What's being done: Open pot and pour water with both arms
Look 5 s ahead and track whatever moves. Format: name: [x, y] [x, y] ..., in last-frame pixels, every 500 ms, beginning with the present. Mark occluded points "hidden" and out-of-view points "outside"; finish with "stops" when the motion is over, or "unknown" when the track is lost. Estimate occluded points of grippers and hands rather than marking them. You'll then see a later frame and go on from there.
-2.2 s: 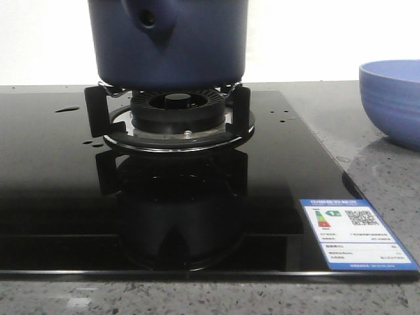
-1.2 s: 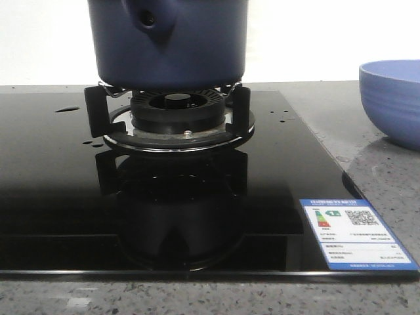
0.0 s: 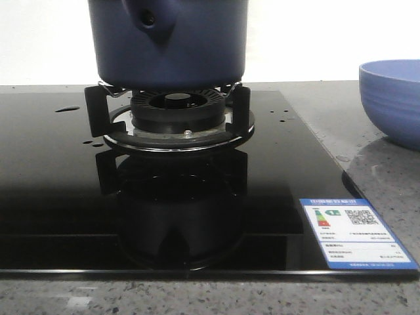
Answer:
light blue bowl: [395, 100] [395, 100] [395, 100] [395, 100] [395, 100] [395, 100] [395, 100] [395, 100] [395, 100] [395, 100] [387, 85]

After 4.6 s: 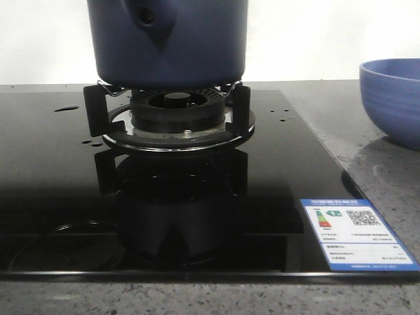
light blue bowl: [394, 100] [385, 81] hidden hidden hidden hidden hidden hidden hidden hidden hidden

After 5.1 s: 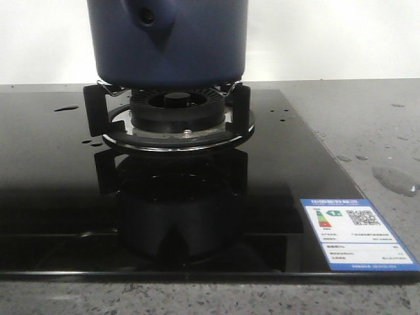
light blue bowl: hidden [384, 41] [383, 84] [382, 98] stops

